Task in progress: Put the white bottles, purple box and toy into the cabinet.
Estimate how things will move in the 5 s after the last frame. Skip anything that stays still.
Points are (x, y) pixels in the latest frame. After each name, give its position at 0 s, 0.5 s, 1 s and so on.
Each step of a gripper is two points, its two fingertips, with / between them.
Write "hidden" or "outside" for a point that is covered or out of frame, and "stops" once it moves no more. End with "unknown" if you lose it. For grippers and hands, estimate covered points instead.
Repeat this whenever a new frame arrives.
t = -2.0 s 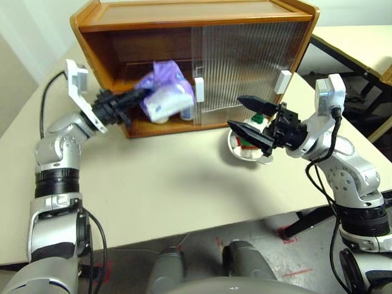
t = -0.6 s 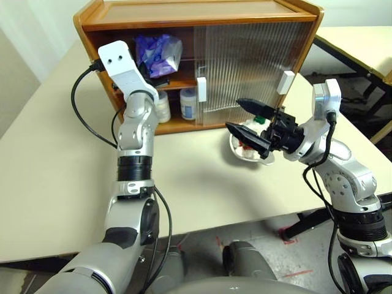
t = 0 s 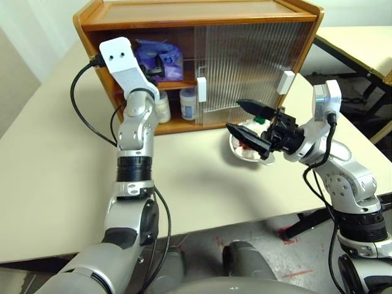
purple soft package: (159, 61) (159, 61) (157, 60) (155, 59) (155, 58) (155, 58) (151, 59) (147, 60) (144, 61) (150, 60) (155, 59)
ribbed glass sliding door: (247, 75) (247, 75) (245, 75) (242, 75) (242, 75) (243, 75) (235, 76) (227, 76) (214, 78) (179, 80) (157, 81)
ribbed glass sliding door: (252, 74) (252, 74) (249, 74) (247, 74) (247, 73) (248, 73) (244, 74) (239, 74) (236, 74) (242, 74) (246, 73)
plush snowman toy: (253, 138) (253, 138) (251, 137) (250, 137) (250, 137) (251, 137) (248, 136) (245, 136) (243, 135) (247, 136) (250, 136)
steel bowl: (251, 143) (251, 143) (250, 143) (248, 142) (248, 142) (249, 142) (246, 141) (243, 141) (242, 140) (245, 141) (248, 142)
left gripper: (130, 59)/(159, 56) (138, 51)/(173, 49) (147, 59)/(169, 58) (155, 67)/(165, 67) (173, 71)/(177, 72) (204, 77)/(208, 78) (198, 80)/(202, 81) (191, 83)/(195, 84) (180, 86)/(185, 86) (150, 91)/(154, 91) (128, 95)/(132, 95)

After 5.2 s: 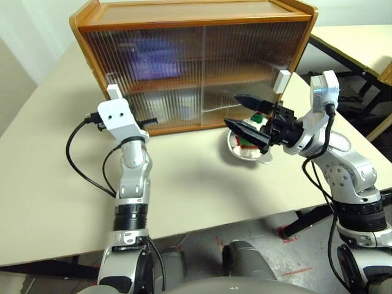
purple soft package: (156, 59) (155, 59) (155, 59) (154, 59) (154, 58) (155, 59) (155, 59) (158, 59) (152, 59) (143, 62) (146, 61)
ribbed glass sliding door: (151, 81) (151, 81) (150, 81) (150, 81) (150, 81) (150, 81) (151, 81) (153, 80) (147, 82) (138, 85) (140, 84)
ribbed glass sliding door: (247, 73) (247, 73) (247, 73) (247, 73) (235, 74) (207, 77) (183, 79) (169, 79) (163, 80) (154, 83) (156, 82)
plush snowman toy: (251, 137) (250, 136) (250, 136) (250, 136) (250, 136) (250, 136) (251, 136) (252, 137) (249, 136) (243, 134) (244, 134)
steel bowl: (249, 142) (248, 142) (248, 142) (248, 142) (248, 142) (249, 142) (250, 142) (251, 142) (247, 141) (241, 140) (243, 140)
left gripper: (122, 96)/(126, 96) (139, 90)/(149, 98) (157, 84)/(172, 100) (163, 81)/(181, 100) (162, 80)/(180, 99) (162, 79)/(180, 98) (163, 80)/(181, 97) (164, 83)/(183, 100) (172, 82)/(189, 99) (174, 83)/(190, 101) (172, 85)/(189, 103)
right gripper: (224, 119)/(234, 96) (254, 102)/(262, 88) (284, 85)/(289, 79) (293, 79)/(296, 77) (276, 83)/(280, 81) (250, 85)/(253, 83) (228, 88)/(231, 85) (223, 89)/(228, 86) (244, 99)/(265, 85) (252, 137)/(271, 126) (251, 140)/(269, 130)

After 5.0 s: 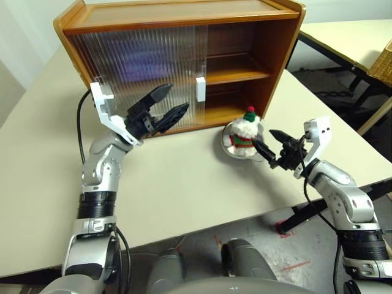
purple soft package: (146, 61) (153, 59) (156, 59) (150, 60) (151, 60) (153, 59) (156, 59) (157, 59) (168, 58) stops
ribbed glass sliding door: (140, 84) (148, 82) (151, 81) (146, 83) (147, 82) (148, 82) (151, 81) (153, 80) (163, 78) stops
ribbed glass sliding door: (156, 82) (163, 80) (167, 80) (161, 81) (162, 80) (163, 80) (166, 79) (167, 78) (179, 77) stops
plush snowman toy: (244, 134) (249, 135) (252, 135) (254, 106) (253, 80) (252, 62) (251, 58) (251, 56) (249, 51) stops
steel bowl: (243, 140) (247, 141) (249, 142) (246, 141) (247, 141) (247, 141) (249, 142) (249, 141) (259, 144) stops
left gripper: (172, 85)/(189, 103) (168, 85)/(187, 104) (167, 85)/(186, 103) (172, 84)/(190, 102) (170, 85)/(188, 104) (168, 89)/(186, 107) (167, 96)/(186, 113) (164, 97)/(185, 114) (164, 98)/(186, 116) (163, 96)/(184, 113) (169, 96)/(190, 113)
right gripper: (251, 140)/(269, 130) (245, 136)/(263, 127) (247, 135)/(258, 130) (255, 105)/(262, 102) (255, 78)/(261, 75) (253, 59)/(259, 57) (251, 54)/(258, 51) (251, 52)/(257, 50) (249, 46)/(260, 43) (245, 50)/(269, 42) (251, 53)/(274, 45)

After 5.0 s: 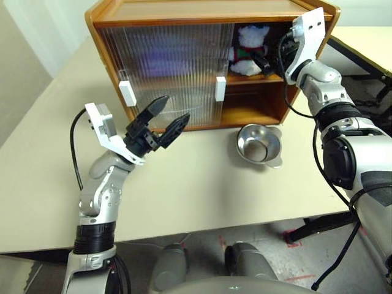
purple soft package: (168, 58) (164, 58) (159, 59) (156, 59) (155, 59) (155, 59) (158, 59) (165, 58) (171, 57) (181, 56) (182, 56)
ribbed glass sliding door: (163, 78) (159, 79) (154, 81) (151, 82) (150, 82) (150, 82) (152, 82) (159, 80) (166, 79) (176, 77) (176, 78)
ribbed glass sliding door: (180, 77) (176, 78) (170, 79) (167, 80) (166, 80) (166, 80) (169, 80) (176, 79) (183, 77) (193, 77) (193, 77)
plush snowman toy: (249, 50) (243, 48) (236, 50) (233, 50) (233, 50) (233, 50) (236, 50) (243, 50) (250, 50) (259, 51) (260, 51)
steel bowl: (259, 145) (257, 143) (252, 143) (249, 142) (249, 142) (248, 139) (246, 129) (247, 116) (247, 104) stops
left gripper: (169, 96)/(190, 113) (173, 96)/(192, 113) (173, 96)/(192, 114) (173, 95)/(192, 113) (172, 94)/(191, 112) (170, 94)/(189, 112) (167, 94)/(186, 111) (161, 93)/(181, 111) (155, 93)/(177, 111) (155, 92)/(177, 110) (160, 90)/(181, 109)
right gripper: (251, 53)/(274, 45) (252, 73)/(272, 62) (277, 113)/(280, 106) (278, 147)/(281, 135) (268, 163)/(271, 146) (264, 156)/(265, 142) (265, 138)/(265, 134) (264, 126)/(265, 121) (264, 113)/(265, 109) (266, 115)/(269, 107) (269, 124)/(274, 111)

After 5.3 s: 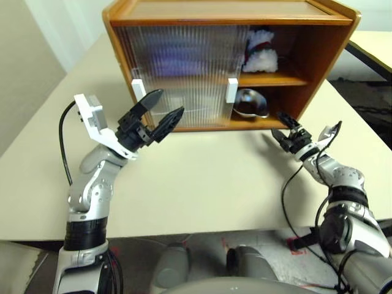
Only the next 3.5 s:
purple soft package: (182, 56) (156, 60) (156, 60) (160, 59) (165, 58) (166, 58) (164, 58) (160, 59)
ribbed glass sliding door: (176, 78) (151, 82) (150, 82) (155, 80) (160, 79) (161, 79) (159, 79) (156, 81)
ribbed glass sliding door: (194, 77) (167, 80) (167, 80) (190, 78) (220, 76) (252, 74) (260, 75) (255, 75)
plush snowman toy: (260, 51) (235, 51) (234, 50) (237, 50) (240, 51) (242, 51) (240, 51) (236, 52)
steel bowl: (249, 103) (229, 101) (229, 101) (231, 101) (234, 101) (235, 101) (233, 101) (230, 101)
left gripper: (163, 89)/(184, 108) (169, 87)/(189, 105) (166, 88)/(186, 106) (165, 88)/(185, 106) (165, 88)/(186, 106) (166, 88)/(187, 107) (163, 93)/(184, 110) (153, 110)/(173, 121)
right gripper: (271, 129)/(277, 113) (244, 127)/(253, 119) (209, 107)/(214, 104) (223, 95)/(227, 94) (249, 86)/(253, 86) (275, 84)/(280, 84) (274, 94)/(287, 91) (262, 116)/(292, 106)

